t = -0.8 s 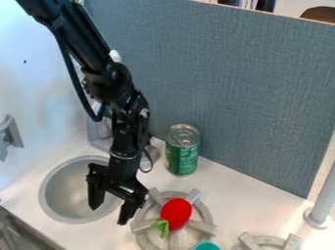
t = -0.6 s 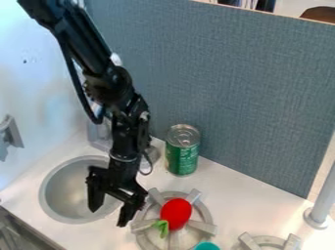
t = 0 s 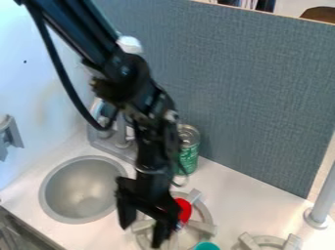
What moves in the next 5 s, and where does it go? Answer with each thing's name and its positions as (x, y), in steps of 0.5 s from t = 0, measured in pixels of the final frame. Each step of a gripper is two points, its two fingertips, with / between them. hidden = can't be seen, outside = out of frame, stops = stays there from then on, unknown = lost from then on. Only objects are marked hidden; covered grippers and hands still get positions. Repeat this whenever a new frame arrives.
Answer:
teal plastic cup: (207, 248) hidden hidden hidden hidden hidden (200, 247) (185, 244) (169, 241) (138, 224) (112, 204)
black robot gripper: (125, 228)/(155, 247) outside outside outside outside outside outside outside (169, 246)/(175, 248) (143, 229)/(149, 233) (116, 207)/(122, 212)

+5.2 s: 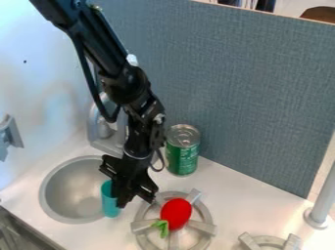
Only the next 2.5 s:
teal plastic cup: (111, 199) (109, 209) (107, 217) (107, 217) (108, 219) (108, 221)
black robot gripper: (115, 201)/(120, 207) (111, 210)/(116, 216) (108, 217)/(114, 223) (121, 204)/(133, 211) (143, 184)/(164, 193) (160, 168)/(188, 178)

